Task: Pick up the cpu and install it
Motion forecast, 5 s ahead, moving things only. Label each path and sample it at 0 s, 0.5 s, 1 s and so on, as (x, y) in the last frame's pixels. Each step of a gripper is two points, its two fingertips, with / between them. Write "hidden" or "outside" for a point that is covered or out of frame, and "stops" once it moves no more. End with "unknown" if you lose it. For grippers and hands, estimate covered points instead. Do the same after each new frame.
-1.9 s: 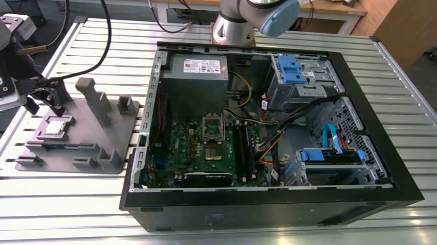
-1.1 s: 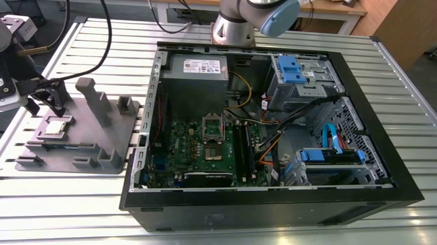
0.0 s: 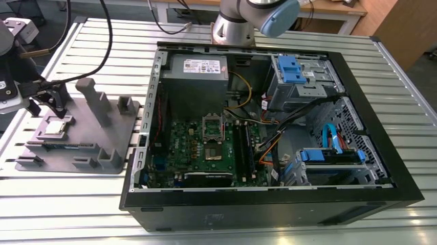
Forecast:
gripper: (65, 122)/(42, 121) (66, 123)/(43, 122) (67, 125)/(44, 124) (67, 125)/(45, 124) (68, 126)/(45, 124) (68, 126)/(46, 125) (67, 127)/(45, 126) (66, 128)/(44, 127) (67, 130)/(45, 129) stops

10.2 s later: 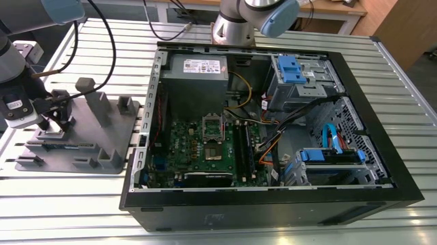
silver square CPU: (56, 127) (55, 126) (53, 124) (51, 122) (48, 119) (44, 114) (38, 108) (32, 101) (26, 95) (20, 88) (12, 81)
gripper: (68, 134)/(51, 134) (67, 134)/(51, 134) (66, 132)/(49, 132) (64, 130)/(47, 130) (62, 128)/(45, 128) (59, 124)/(41, 124) (54, 118)/(35, 118) (48, 112)/(29, 112) (42, 105)/(22, 105) (36, 97)/(15, 97) (29, 89)/(7, 89)

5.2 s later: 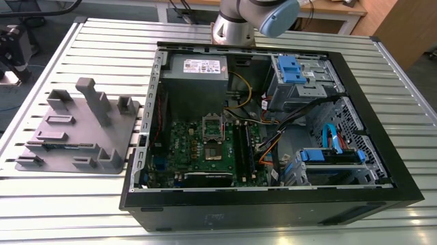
silver square CPU: (9, 78) (7, 75) (6, 74) (8, 74) (14, 75) (23, 75) (26, 75) (28, 75) (28, 75) (30, 75) (32, 75)
gripper: (27, 87)/(5, 87) (24, 83)/(1, 83) (24, 83)/(1, 83) (26, 83)/(3, 83) (33, 83)/(10, 83) (40, 83)/(18, 83) (44, 83)/(21, 83) stops

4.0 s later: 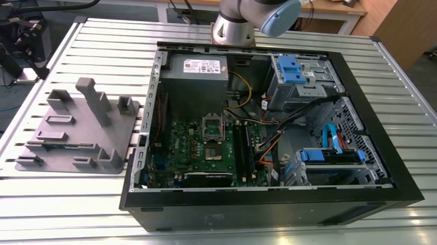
silver square CPU: (28, 75) (30, 75) (32, 75) (35, 75) (37, 76) (41, 76) (46, 76) (50, 76) (52, 76) (52, 76) (59, 76)
gripper: (45, 83)/(23, 83) (45, 83)/(23, 83) (45, 83)/(23, 83) (48, 83)/(25, 83) (53, 83)/(31, 83) (60, 84)/(38, 83) (66, 84)/(44, 83) (67, 84)/(45, 83) (67, 84)/(45, 83) (68, 84)/(45, 83) (72, 84)/(50, 84)

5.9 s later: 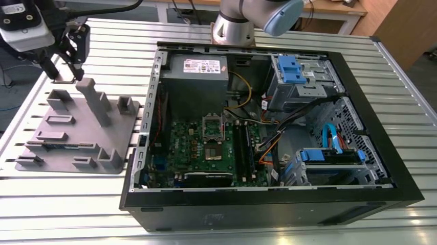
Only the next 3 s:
silver square CPU: (65, 76) (63, 73) (62, 71) (66, 72) (73, 72) (85, 73) (92, 73)
gripper: (80, 83)/(58, 83) (78, 79)/(55, 79) (77, 79)/(55, 79) (81, 79)/(58, 79) (88, 79)/(66, 79) (99, 79)/(77, 79) (108, 79)/(86, 79)

